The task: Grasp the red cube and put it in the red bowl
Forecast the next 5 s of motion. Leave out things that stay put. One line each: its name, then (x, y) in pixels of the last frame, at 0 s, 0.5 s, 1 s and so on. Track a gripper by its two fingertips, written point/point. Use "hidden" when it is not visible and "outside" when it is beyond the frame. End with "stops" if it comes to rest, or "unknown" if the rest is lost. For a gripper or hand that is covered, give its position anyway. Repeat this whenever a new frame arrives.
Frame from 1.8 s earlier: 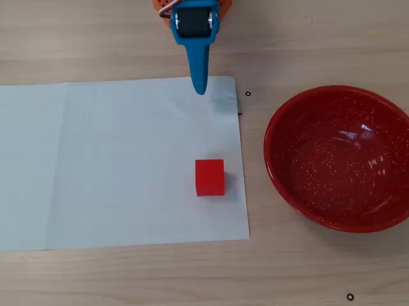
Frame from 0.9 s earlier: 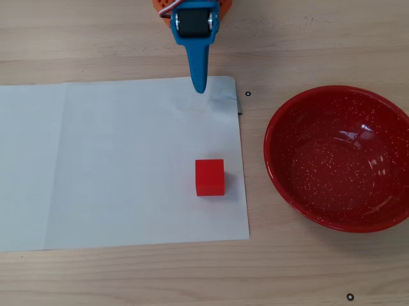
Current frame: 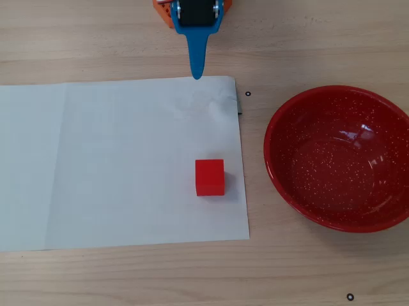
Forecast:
blue gripper: (197, 78)/(197, 75) (198, 84)/(198, 82) (199, 113)/(199, 110) (201, 153)/(201, 123) (203, 192)/(203, 136) (205, 219)/(205, 146) (206, 229)/(206, 153) (206, 234)/(206, 159) (206, 220)/(206, 159) (206, 201)/(206, 159) (205, 194)/(206, 156)

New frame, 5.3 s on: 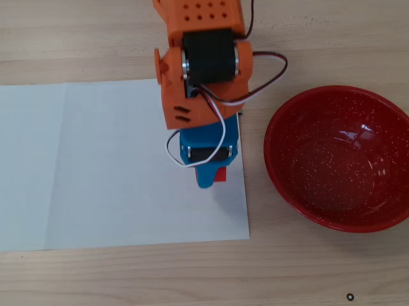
red cube: (211, 163) (212, 126) (321, 114) (336, 138) (347, 159) (338, 167) (329, 176) stops
blue gripper: (204, 185)/(205, 147) (203, 157)/(203, 115) (321, 143)/(311, 106) (342, 163)/(327, 128) (351, 169)/(333, 136) (314, 121)/(299, 88) (276, 74)/(266, 40) (214, 68)/(212, 39) (197, 91)/(197, 66) (198, 102)/(198, 82) (198, 98)/(198, 88)

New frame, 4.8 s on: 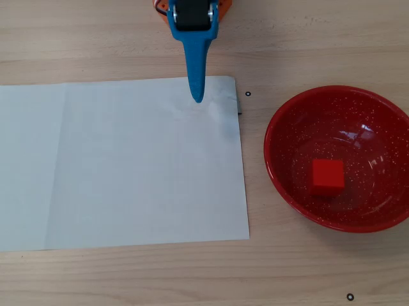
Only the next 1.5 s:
blue gripper: (199, 101)/(199, 87) (197, 94)/(197, 89) stops

